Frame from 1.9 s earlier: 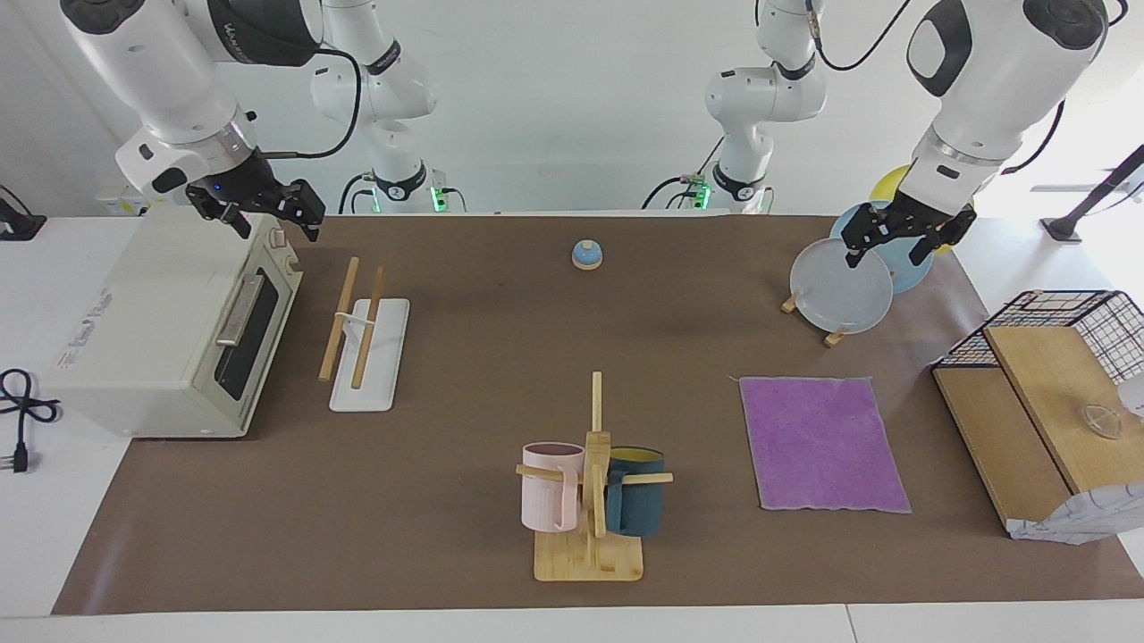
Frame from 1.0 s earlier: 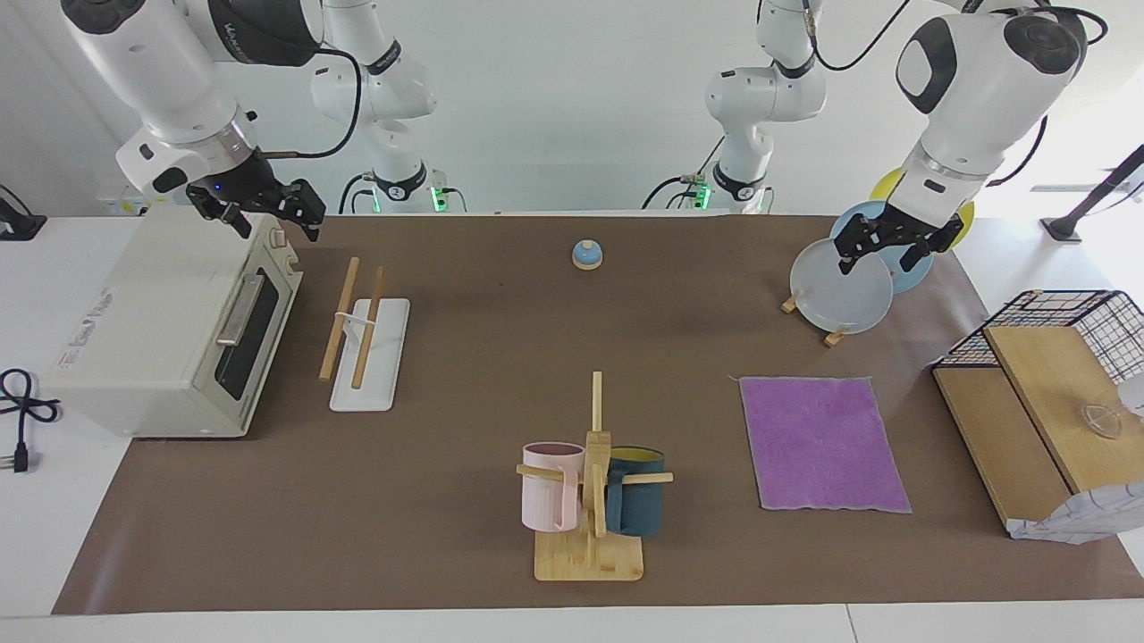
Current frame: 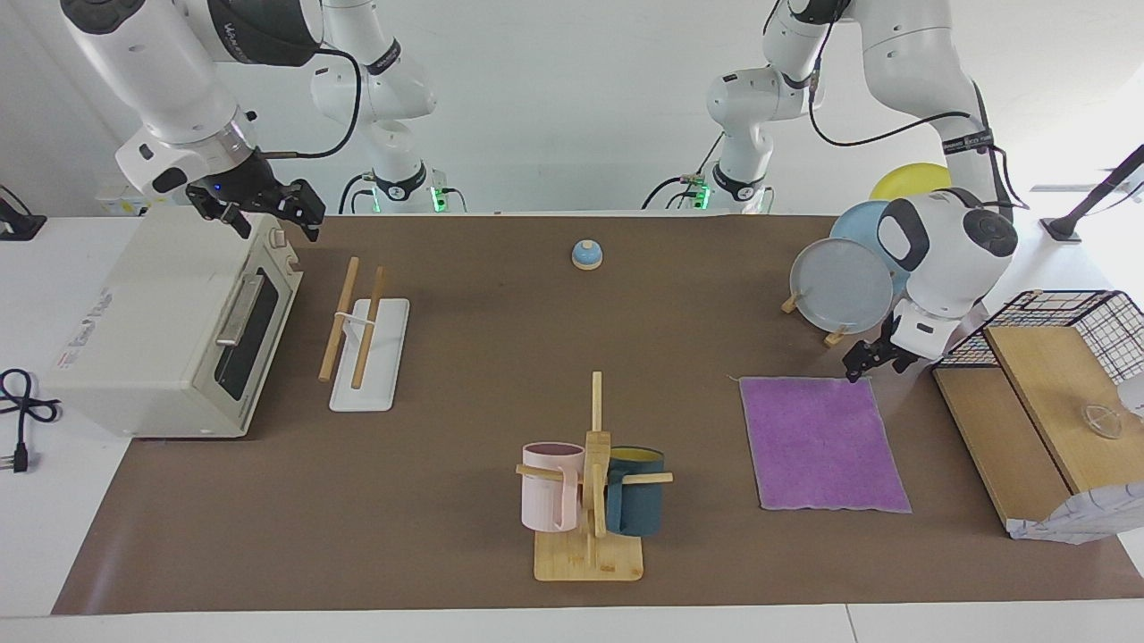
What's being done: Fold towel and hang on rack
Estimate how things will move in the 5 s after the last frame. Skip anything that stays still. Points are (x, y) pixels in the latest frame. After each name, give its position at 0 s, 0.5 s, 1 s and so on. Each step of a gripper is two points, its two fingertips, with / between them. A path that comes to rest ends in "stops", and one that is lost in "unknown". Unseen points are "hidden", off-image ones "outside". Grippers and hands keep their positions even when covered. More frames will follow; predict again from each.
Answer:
purple and grey towel: (822, 443) (822, 443) (822, 443) (822, 443) (821, 443) (804, 442) (772, 433) stops
robot's left gripper: (854, 379)/(897, 369) (848, 398)/(885, 388) (858, 394)/(870, 391) (865, 393)/(866, 393) (872, 398)/(873, 398) (810, 380)/(811, 381) (729, 371)/(737, 373) (738, 367)/(784, 373) (799, 377)/(845, 378) (781, 395)/(820, 393) (769, 398)/(808, 397)

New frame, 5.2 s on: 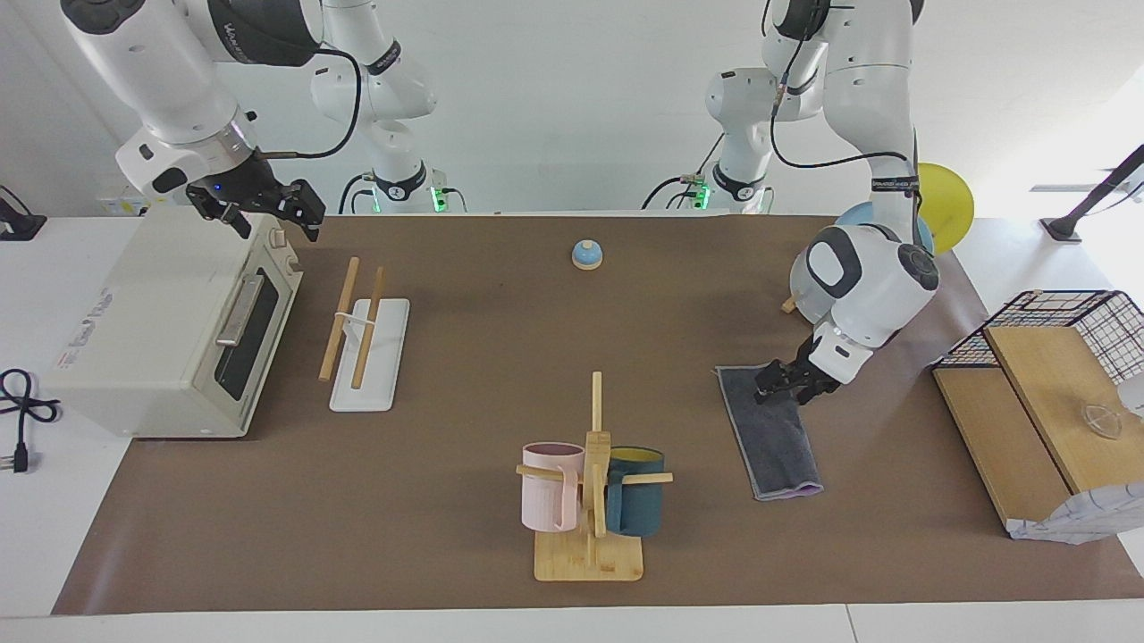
purple and grey towel: (769, 432) (769, 432) (769, 432) (770, 432) (776, 427) (775, 397) (740, 344) (681, 316) (627, 302) (598, 297) (585, 294)
robot's left gripper: (761, 402)/(801, 402) (761, 402)/(799, 404) (766, 403)/(796, 405) (778, 406)/(781, 406) (784, 402)/(785, 402) (785, 372)/(786, 372) (755, 342)/(755, 341) (703, 303)/(703, 302) (655, 286)/(654, 285) (606, 275)/(605, 274) (605, 275)/(603, 273)
robot's right gripper: (249, 233)/(311, 236) (249, 233)/(311, 236) (249, 233)/(311, 236) (249, 233)/(311, 236) (249, 233)/(311, 236) (249, 233)/(311, 236) (248, 233)/(311, 236) (279, 238)/(339, 236) (401, 255)/(443, 259) (512, 265)/(521, 293) (563, 266)/(569, 299)

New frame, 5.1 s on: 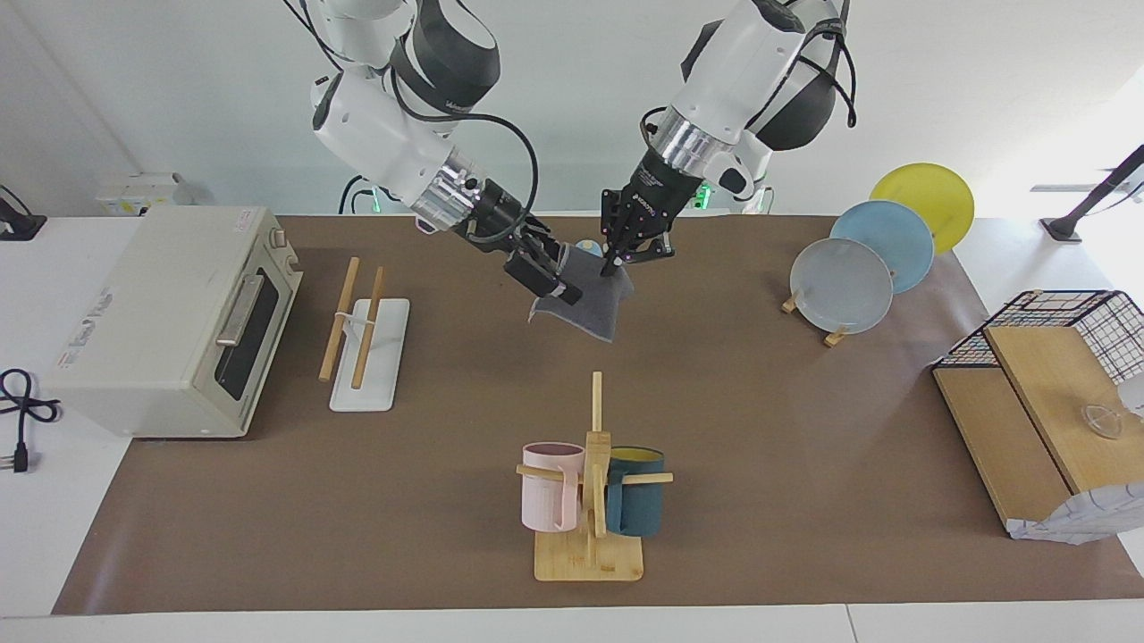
purple and grey towel: (583, 293) (583, 294) (584, 295) (584, 298) (541, 314) (497, 328) (435, 322) (373, 316) (347, 309) (348, 312) (363, 313)
robot's left gripper: (605, 275)/(603, 274) (604, 275)/(603, 274) (604, 275)/(603, 274) (604, 277)/(593, 265) (636, 294)/(604, 253) (713, 323)/(683, 282) (796, 335)/(784, 298) (833, 323)/(854, 300) (842, 294)/(890, 283) (840, 257)/(896, 251) (832, 257)/(888, 254)
robot's right gripper: (571, 265)/(576, 299) (580, 272)/(587, 300) (586, 289)/(586, 290) (585, 289)/(585, 290) (561, 280)/(562, 280) (494, 290)/(495, 290) (422, 298)/(423, 298) (349, 301)/(350, 300) (295, 300)/(297, 299) (294, 301)/(304, 299) (269, 302)/(321, 290)

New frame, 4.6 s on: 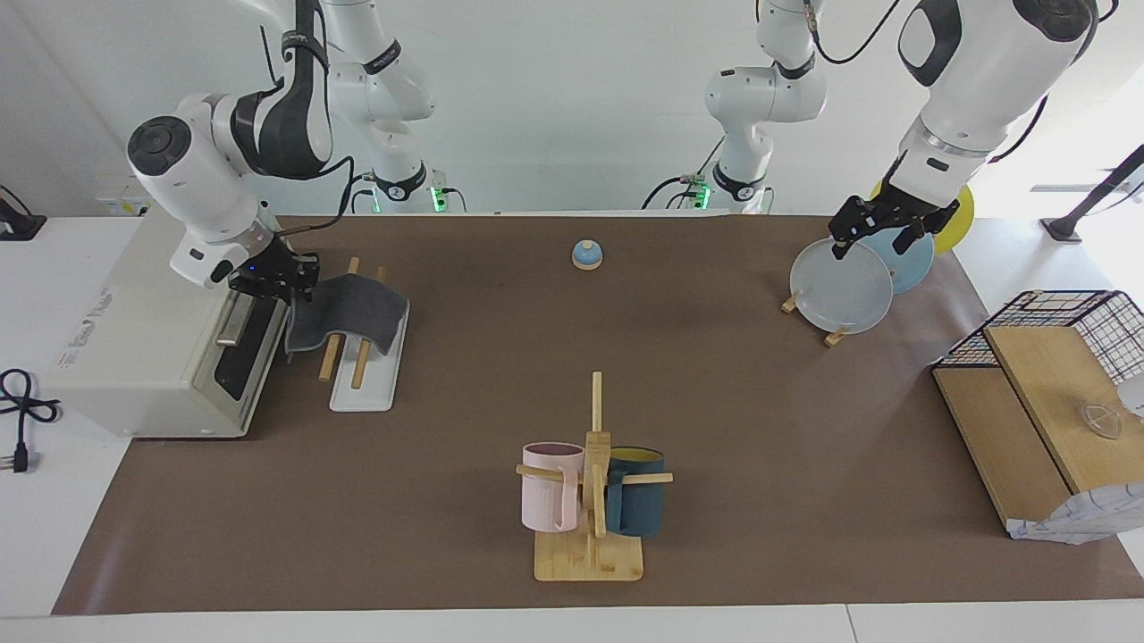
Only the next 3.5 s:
robot's right gripper: (291, 301)/(306, 298) (267, 301)/(321, 290) (248, 288)/(308, 278) (245, 253)/(310, 249) (234, 264)/(298, 263) stops

